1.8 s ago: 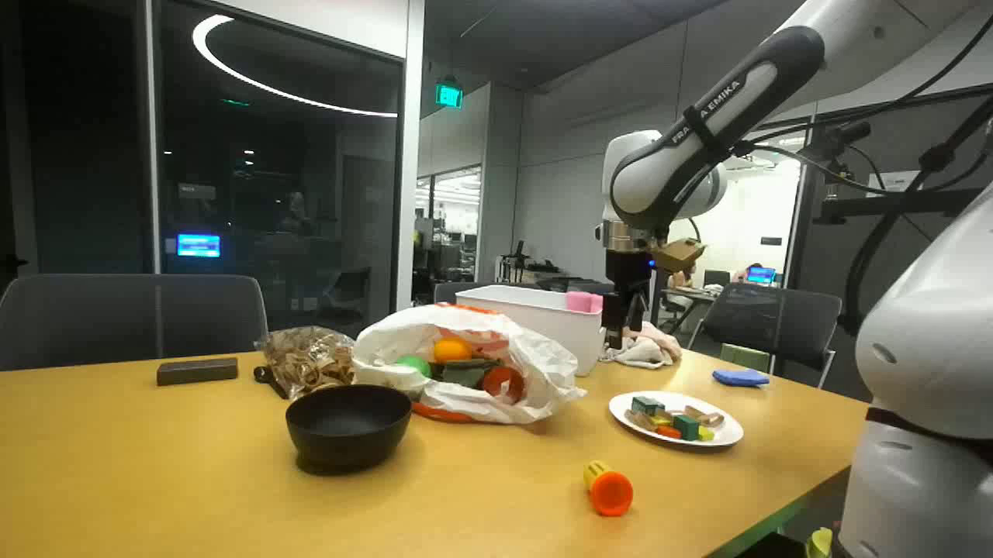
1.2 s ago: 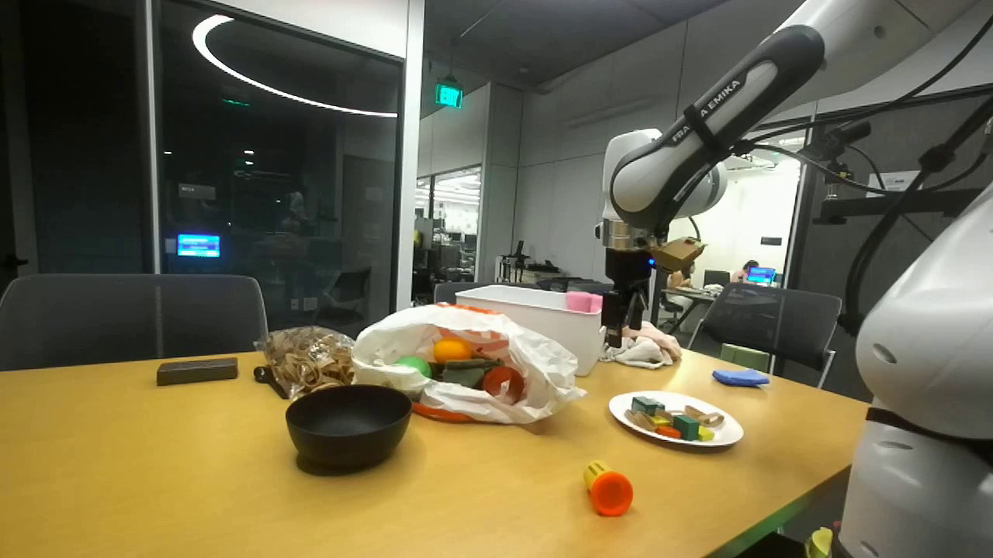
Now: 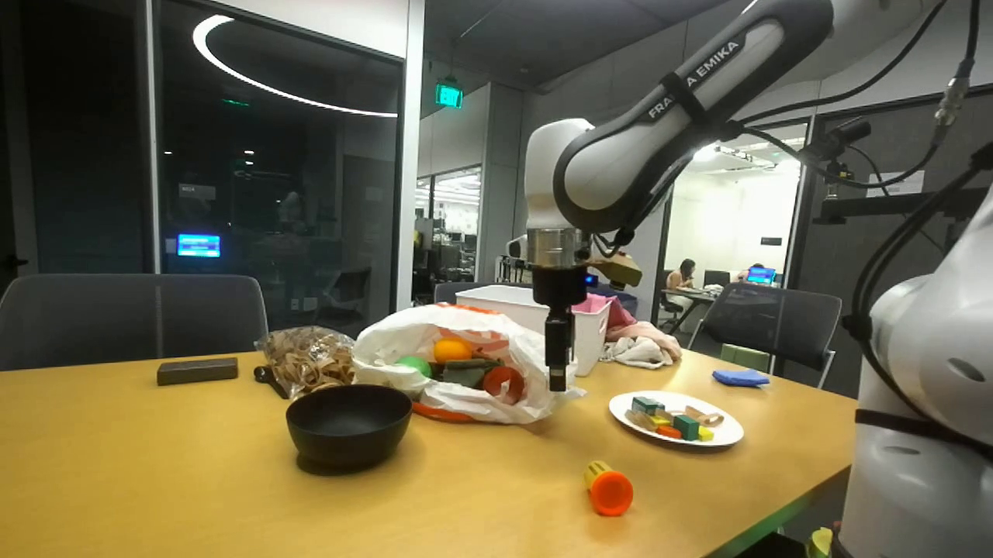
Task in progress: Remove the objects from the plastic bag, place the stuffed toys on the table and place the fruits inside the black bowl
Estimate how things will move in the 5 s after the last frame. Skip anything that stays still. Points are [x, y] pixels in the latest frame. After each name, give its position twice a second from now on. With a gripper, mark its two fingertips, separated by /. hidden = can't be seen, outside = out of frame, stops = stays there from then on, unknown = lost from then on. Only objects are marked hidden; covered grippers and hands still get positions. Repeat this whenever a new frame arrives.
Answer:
red radish plush with green leaves: [482, 380] [482, 380] [482, 380] [482, 380] [484, 380] [490, 380] [498, 379] [510, 376] [523, 372] [566, 418] [606, 490]
gripper: [562, 364]/[559, 389] [510, 344]/[502, 371] [476, 350]/[448, 374] [486, 342]/[448, 355] [503, 371]/[466, 384] [506, 375]/[478, 386] [511, 379]/[502, 383] [515, 380]/[512, 381] [534, 362]/[531, 361] [581, 405]/[580, 403] [630, 453]/[636, 447]

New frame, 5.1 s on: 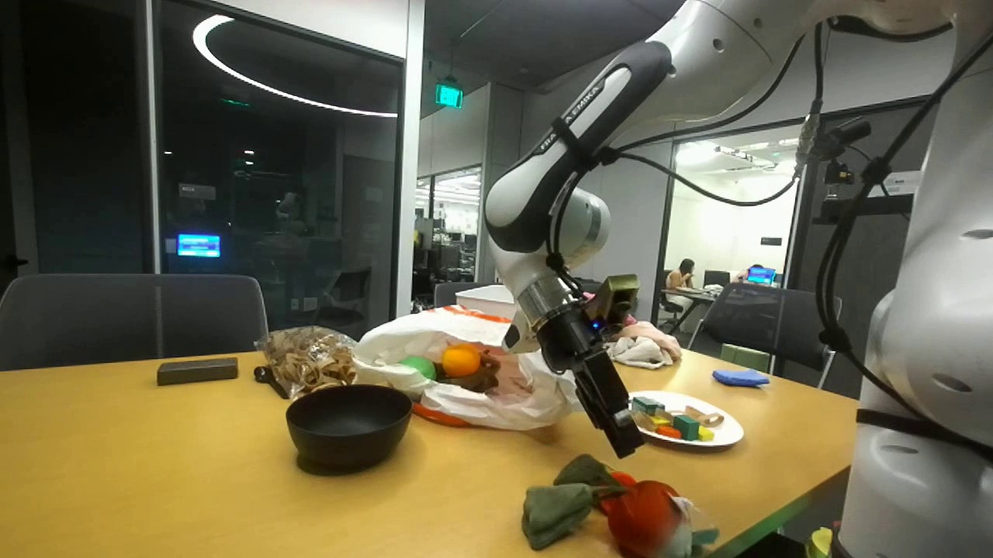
gripper: [628, 453]/[638, 447] [591, 431]/[615, 432] [505, 413]/[529, 430] [458, 369]/[473, 398] [454, 367]/[466, 396] [427, 359]/[428, 389] [424, 346]/[402, 368] [446, 337]/[411, 351] [465, 338]/[423, 350] [465, 346]/[423, 359] [484, 343]/[443, 354]

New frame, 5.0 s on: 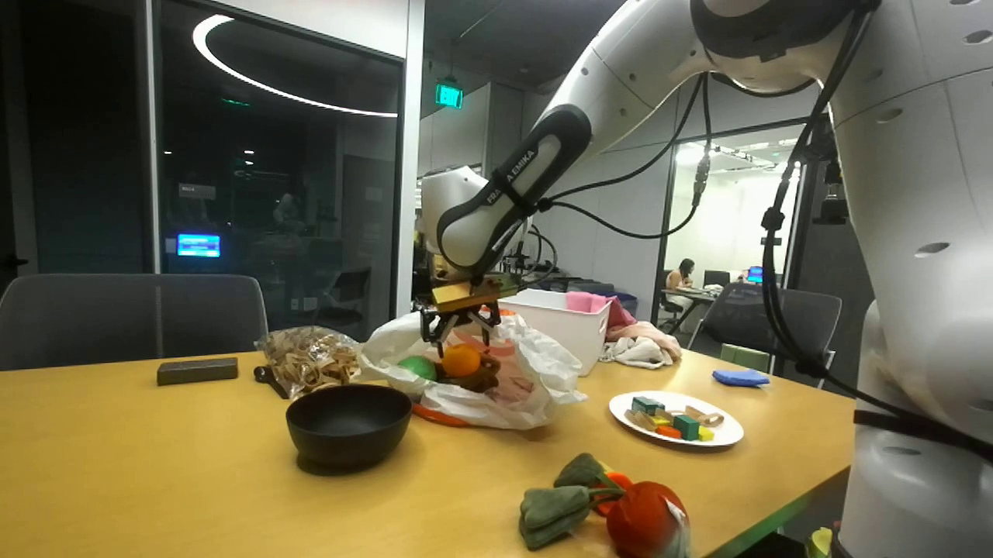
orange fruit: [461, 360] [460, 359] [458, 358] [446, 350] [420, 357] [393, 374] [366, 391] [353, 405] [354, 424] stops
gripper: [484, 343]/[443, 354] [483, 359]/[443, 371] [475, 358]/[442, 369] [470, 344]/[438, 357] [439, 357]/[411, 374] [406, 386]/[391, 410] [375, 383]/[371, 410] [363, 392]/[362, 421] [356, 398]/[356, 432] [340, 353]/[330, 382] [386, 313]/[360, 331]

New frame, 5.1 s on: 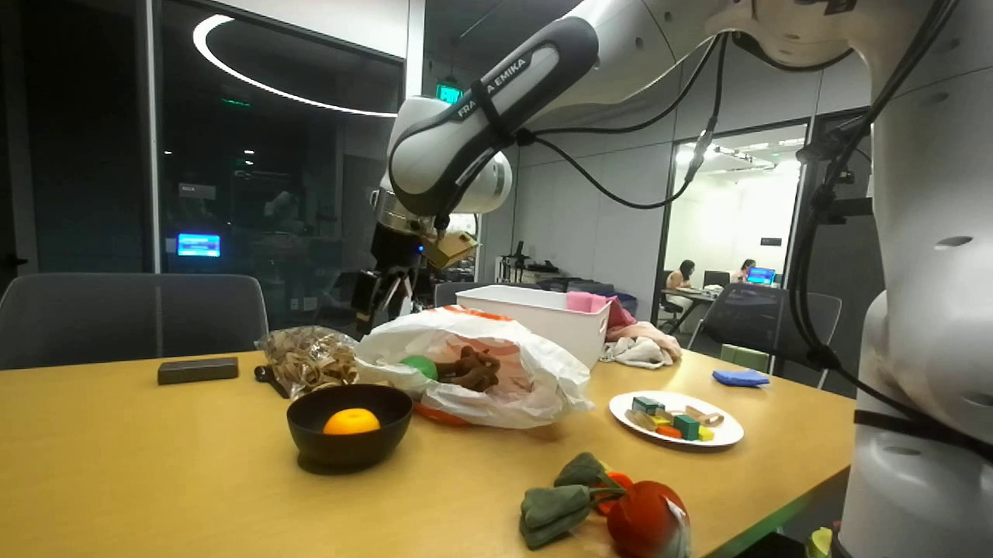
orange fruit: [352, 429] [352, 429] [352, 429] [352, 429] [352, 429] [352, 429] [352, 429] [352, 429] [346, 429] [338, 429] [330, 429]
green lime: [417, 372] [417, 372] [417, 372] [418, 372] [423, 372] [427, 367] [427, 344] [419, 332] [406, 351] [392, 378] [379, 405]
gripper: [393, 314]/[365, 332] [425, 335]/[389, 348] [422, 338]/[380, 346] [436, 347]/[394, 354] [446, 362]/[405, 371] [443, 368]/[408, 375] [442, 336]/[408, 346] [440, 316]/[410, 330] [414, 345]/[393, 363] [387, 373]/[381, 396] [373, 362]/[369, 389]

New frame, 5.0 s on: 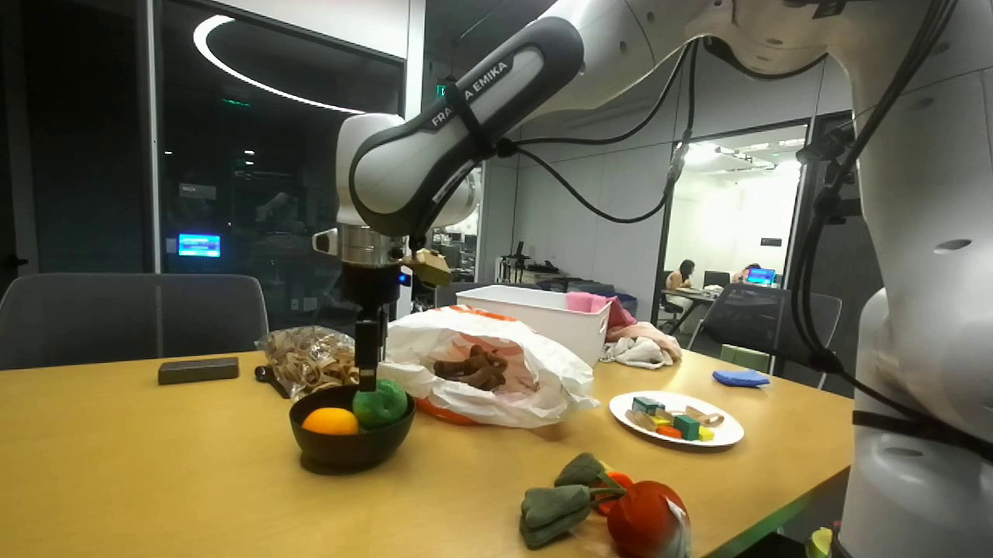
brown stuffed animal: [472, 370] [472, 370] [472, 370] [472, 370] [471, 370] [469, 370] [465, 371] [454, 371] [439, 357] [448, 341] [474, 342]
white plastic bag: [478, 367] [478, 367] [478, 367] [479, 367] [478, 367] [475, 366] [470, 366] [459, 367] stops
gripper: [373, 362]/[369, 389] [389, 305]/[370, 321] [436, 328]/[406, 338] [462, 341]/[423, 347] [475, 354]/[434, 358] [495, 360]/[458, 371] [490, 374]/[463, 383] [474, 376]/[468, 378] [448, 351]/[444, 352] [470, 334]/[466, 336] [479, 317]/[476, 317]

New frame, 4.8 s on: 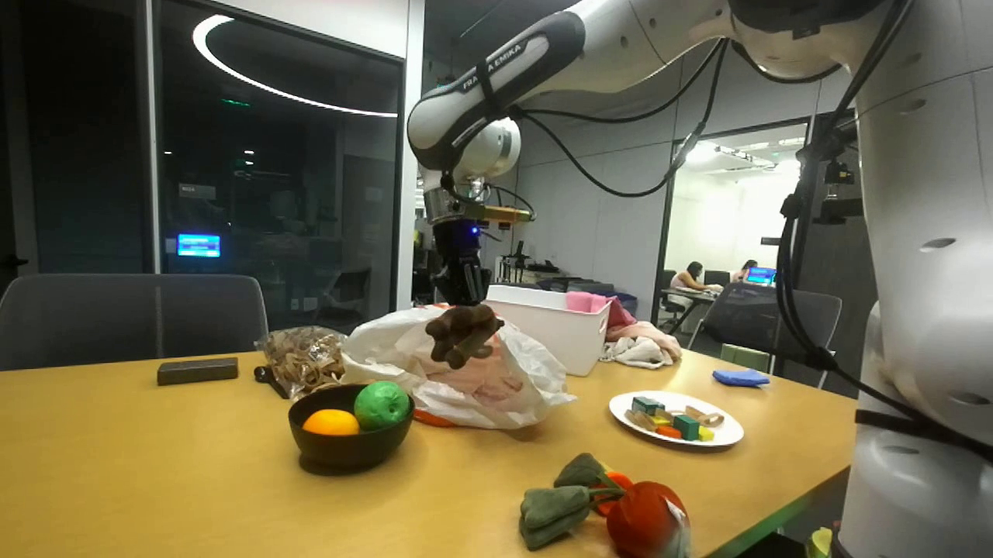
brown stuffed animal: [464, 333] [489, 355] [514, 376] [517, 408] [506, 447] [500, 468] stops
gripper: [476, 327]/[473, 328] [494, 298]/[492, 297] [538, 341]/[538, 340] [537, 410]/[538, 410] [514, 403]/[518, 404] [476, 356]/[482, 362] [460, 362]/[475, 380] [462, 351]/[484, 372] [467, 372]/[489, 393] [462, 387]/[486, 409] [446, 398]/[470, 420]

